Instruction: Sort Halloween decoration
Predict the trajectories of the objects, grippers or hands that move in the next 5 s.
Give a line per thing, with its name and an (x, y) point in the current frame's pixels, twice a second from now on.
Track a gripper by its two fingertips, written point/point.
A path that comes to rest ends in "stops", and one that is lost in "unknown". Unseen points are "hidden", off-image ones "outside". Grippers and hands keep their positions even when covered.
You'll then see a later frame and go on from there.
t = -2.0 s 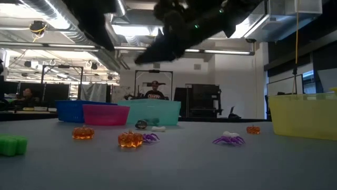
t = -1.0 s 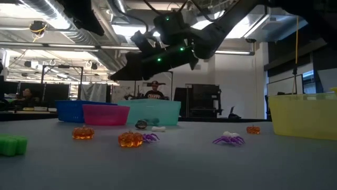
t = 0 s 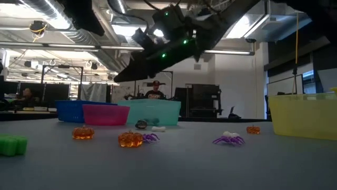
robot's left gripper: (104, 36)/(104, 33) (95, 45)/(97, 39) (48, 54)/(51, 46) (28, 64)/(22, 56) outside outside outside outside outside outside outside
robot's right gripper: (115, 79)/(119, 79) (147, 76)/(148, 74) (199, 86)/(196, 84) (228, 89)/(224, 87) (242, 103)/(237, 102) (236, 102)/(231, 100) stops

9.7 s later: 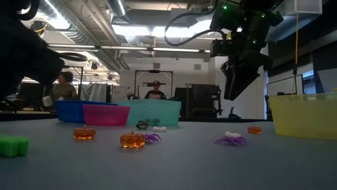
robot's left gripper: outside (63, 108)/(63, 108) (151, 65)/(151, 65) (195, 36)/(195, 36) (271, 12)/(271, 12) (315, 42)/(315, 42) (314, 68)/(314, 68) (310, 71)/(319, 65) (305, 56)/(315, 48) (258, 56)/(264, 51) (170, 47)/(171, 42)
robot's right gripper: (230, 100)/(226, 99) (232, 100)/(227, 99) (229, 75)/(225, 76) (228, 50)/(225, 52) (223, 47)/(222, 48) stops

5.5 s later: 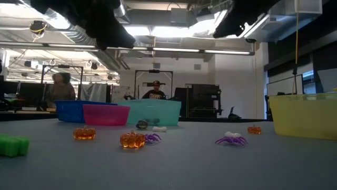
robot's right gripper: (216, 31)/(214, 37) (211, 2)/(207, 14) (219, 12)/(210, 25) (214, 26)/(206, 38) (225, 61)/(216, 68) (234, 100)/(227, 100) (252, 120)/(244, 118) (254, 123)/(246, 120) (260, 133)/(251, 129) stops

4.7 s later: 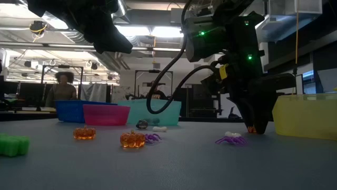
orange translucent pumpkin: (254, 130) (255, 130) (248, 126) (247, 117) (264, 83) (282, 49) hidden hidden hidden hidden hidden
robot's left gripper: (132, 52)/(132, 48) (132, 52)/(132, 48) (132, 52)/(132, 48) (132, 52)/(132, 48) (132, 52)/(132, 48) (132, 52)/(132, 48) (132, 52)/(132, 48) (132, 52)/(132, 48) (132, 52)/(132, 48) (131, 47)/(129, 41) (123, 40)/(113, 28)
robot's right gripper: (260, 134)/(251, 130) (257, 133)/(253, 131) (259, 133)/(254, 132) (240, 121)/(236, 120) (222, 74)/(218, 77) (293, 51)/(279, 56) outside outside outside outside/(336, 44) (290, 24)/(258, 28)

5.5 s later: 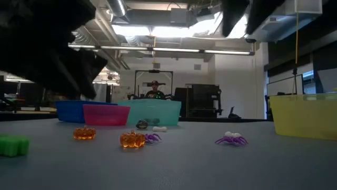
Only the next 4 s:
robot's left gripper: (94, 99)/(77, 96) (95, 114)/(78, 114) (96, 116)/(80, 117) (95, 117)/(80, 117) (97, 119)/(81, 115) (94, 124)/(76, 122) (94, 141)/(74, 145) (91, 142)/(77, 145) (89, 143)/(80, 144)
robot's right gripper: (246, 36)/(225, 37) (233, 30)/(212, 36) (230, 28)/(210, 34) stops

